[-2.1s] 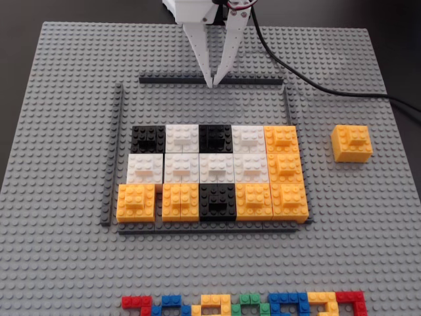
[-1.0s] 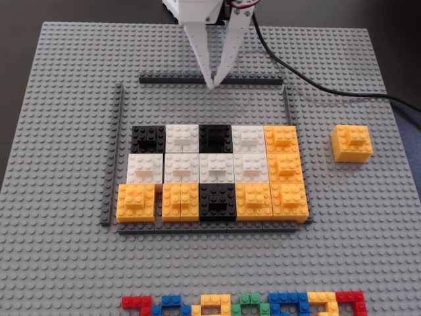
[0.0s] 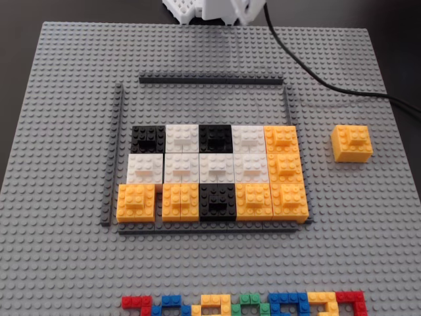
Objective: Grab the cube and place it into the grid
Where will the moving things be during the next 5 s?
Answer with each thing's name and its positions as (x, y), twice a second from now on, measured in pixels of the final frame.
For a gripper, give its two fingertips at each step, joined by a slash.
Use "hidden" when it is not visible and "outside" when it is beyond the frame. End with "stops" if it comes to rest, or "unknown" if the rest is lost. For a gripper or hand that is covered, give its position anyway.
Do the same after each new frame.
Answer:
yellow Lego cube: (352, 144) (352, 144) (352, 144) (352, 144) (352, 144) (352, 144) (352, 144) (353, 143) (354, 143) (349, 140) (342, 136)
white robot gripper: (244, 25)/(249, 21) (291, 31)/(297, 28) (337, 62)/(344, 58) (361, 95)/(375, 92) (359, 119)/(392, 116) (349, 134)/(382, 133) (344, 137)/(376, 136) (345, 136)/(375, 136) (348, 136)/(373, 135) (344, 134)/(366, 132) (337, 128)/(359, 128)

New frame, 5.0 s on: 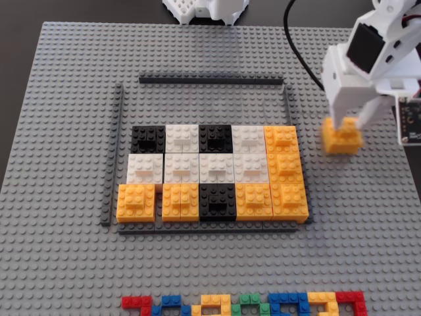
yellow Lego cube: (342, 136) (355, 106) (322, 71) (246, 77) (220, 83) (235, 83) (257, 90) (274, 97) (277, 107) (278, 110) (278, 111)
white robot gripper: (337, 128)/(359, 128) (348, 97)/(372, 95) (312, 59)/(339, 55) (235, 63)/(261, 63) (210, 71)/(234, 72) (225, 72)/(248, 73) (247, 80)/(270, 80) (264, 88)/(286, 87) (268, 98)/(290, 97) (269, 103)/(291, 101) (269, 105)/(291, 103)

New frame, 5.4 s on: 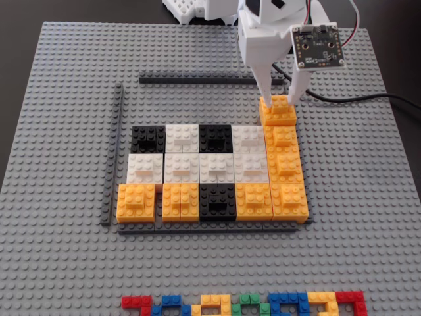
white robot gripper: (269, 107)/(291, 104) (266, 110)/(288, 109) (266, 111)/(288, 110) (266, 112)/(293, 111) (261, 112)/(295, 112) (261, 109)/(295, 109) (261, 98)/(303, 97) (264, 51)/(276, 47) outside (225, 29)/(231, 25) (214, 67)/(219, 65)

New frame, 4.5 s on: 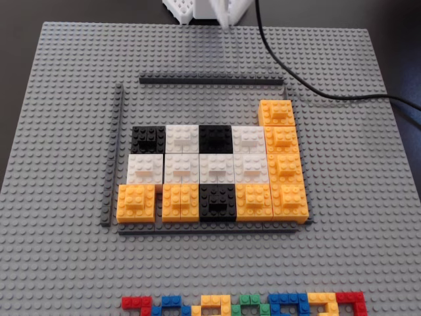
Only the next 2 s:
white robot gripper: (225, 29)/(231, 25) (214, 67)/(219, 65) (211, 86)/(216, 84) (209, 92)/(215, 90) (210, 91)/(215, 88)

